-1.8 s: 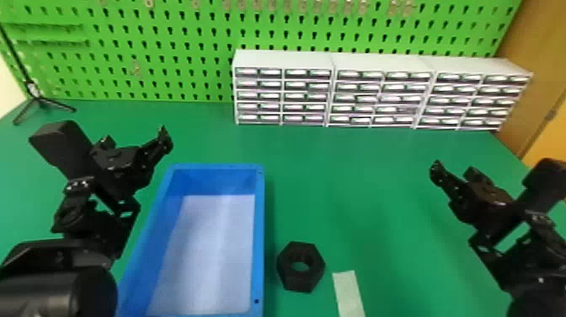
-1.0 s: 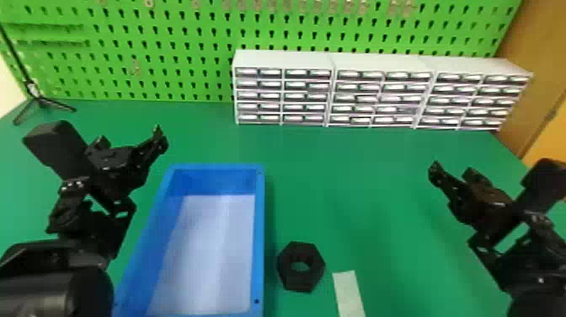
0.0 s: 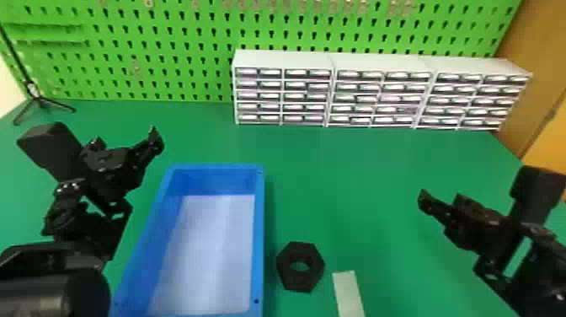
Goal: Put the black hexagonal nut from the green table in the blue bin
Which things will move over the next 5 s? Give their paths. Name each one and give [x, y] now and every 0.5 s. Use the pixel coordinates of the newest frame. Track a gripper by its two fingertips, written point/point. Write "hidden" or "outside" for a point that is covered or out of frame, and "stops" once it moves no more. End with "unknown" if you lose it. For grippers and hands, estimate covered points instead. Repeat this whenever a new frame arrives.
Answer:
robot's right gripper: [422, 191]/[453, 195] [395, 223]/[425, 223] [365, 251]/[394, 247] [365, 256]/[396, 251] [355, 258]/[385, 252] [356, 258]/[385, 251] [361, 248]/[390, 242] [354, 237]/[383, 232] [346, 238]/[375, 232] [338, 236]/[367, 230] [322, 238]/[350, 230]

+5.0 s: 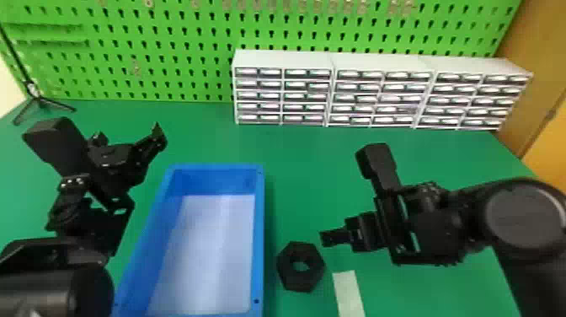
robot's right gripper: [322, 238]/[350, 230] [311, 241]/[339, 232] [302, 241]/[329, 232] [299, 241]/[325, 232] [298, 246]/[324, 236] [299, 252]/[325, 242] [298, 251]/[323, 241] [298, 255]/[322, 244] [298, 256]/[321, 245] [300, 256]/[318, 248] [303, 256]/[312, 250]

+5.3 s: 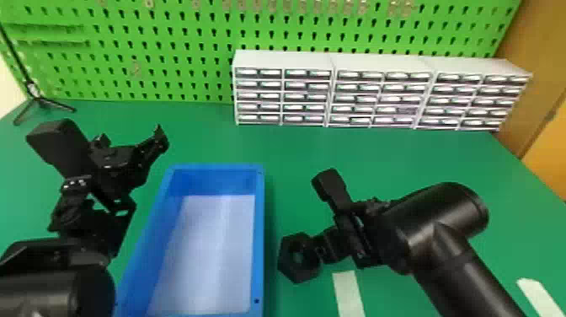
black hexagonal nut: [300, 258] [333, 226] [361, 188] [360, 152] [324, 140] [280, 151] [243, 171] [228, 185] [226, 189] [226, 196] [224, 196]
robot's right gripper: [304, 254]/[313, 249] [337, 222]/[345, 218] [367, 186]/[377, 182] [372, 146]/[383, 143] [333, 125]/[343, 122] [283, 142]/[292, 140] [246, 166]/[255, 162] [231, 178]/[240, 173] [229, 182]/[242, 175] [228, 186]/[248, 175] [233, 187]/[252, 176]

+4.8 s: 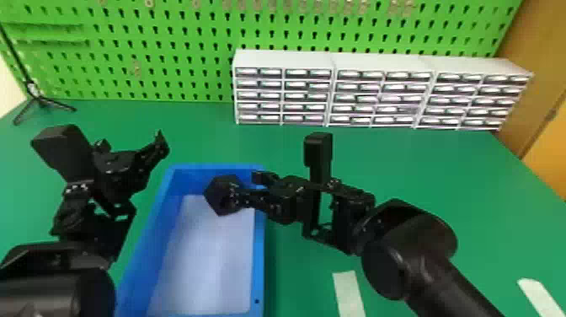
robot's left gripper: [104, 140]/[157, 132] [104, 141]/[157, 133] [104, 141]/[156, 134] [101, 144]/[154, 136] [95, 148]/[149, 140] [91, 151]/[145, 144] [87, 150]/[142, 142] [87, 149]/[142, 142] stops
robot's right gripper: [229, 187]/[249, 176] [250, 178]/[270, 168] [303, 149]/[325, 139] [367, 148]/[393, 141] [408, 156]/[437, 152] [452, 159]/[483, 160] [454, 157]/[484, 159] [442, 159]/[471, 161] stops

